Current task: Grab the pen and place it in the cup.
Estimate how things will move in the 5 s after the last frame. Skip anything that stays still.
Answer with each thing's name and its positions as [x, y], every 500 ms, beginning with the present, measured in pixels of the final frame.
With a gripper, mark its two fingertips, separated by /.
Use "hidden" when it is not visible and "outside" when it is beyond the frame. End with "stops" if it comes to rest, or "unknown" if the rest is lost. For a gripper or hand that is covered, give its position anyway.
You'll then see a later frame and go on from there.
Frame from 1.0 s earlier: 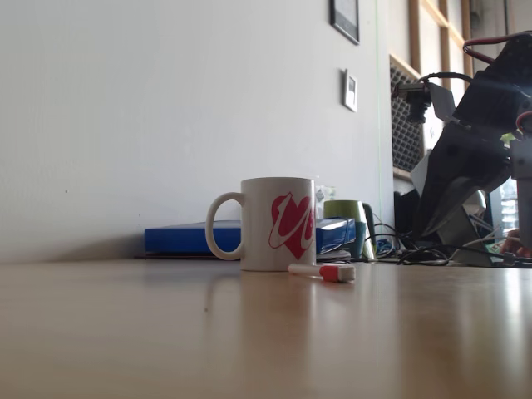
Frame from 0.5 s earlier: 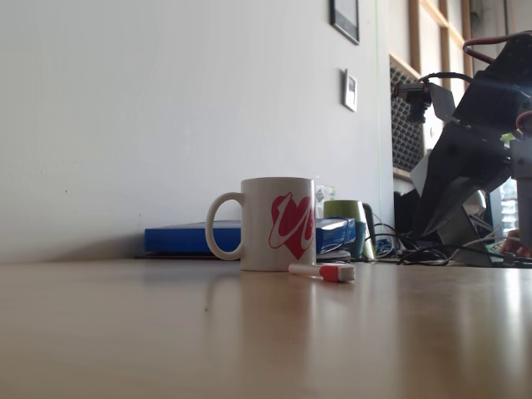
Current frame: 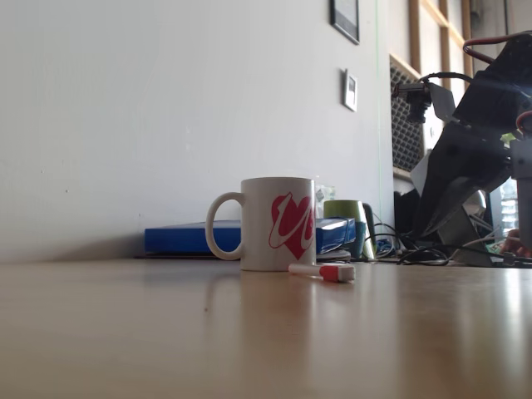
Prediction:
red and white pen: [322, 272] [322, 272] [322, 272] [322, 272] [322, 272] [322, 272] [322, 272] [322, 272] [322, 272] [322, 272] [307, 271]
gripper: [396, 226]/[396, 226] [361, 199]/[361, 199] [332, 194]/[360, 199] [293, 223]/[322, 229] [260, 207]/[291, 216] [267, 236]/[299, 242] [289, 257]/[336, 261] [289, 264]/[334, 266] [285, 279]/[333, 278] [282, 285]/[328, 282] [280, 287]/[289, 287]

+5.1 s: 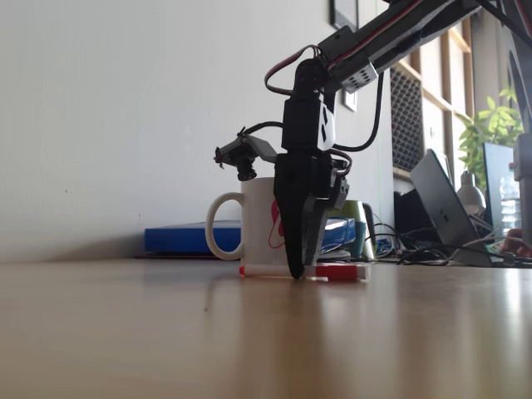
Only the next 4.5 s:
red and white pen: [304, 271] [295, 251] [273, 160] [268, 116] [254, 108] [262, 132] [270, 156] [272, 175] [270, 192] [269, 209]
gripper: [280, 287]/[287, 286] [273, 272]/[278, 272] [260, 166]/[264, 168] [257, 119]/[261, 120] [244, 119]/[248, 121] [258, 153]/[262, 154] [260, 167]/[264, 168] [261, 170]/[296, 177] [263, 166]/[312, 177] [263, 166]/[312, 177]

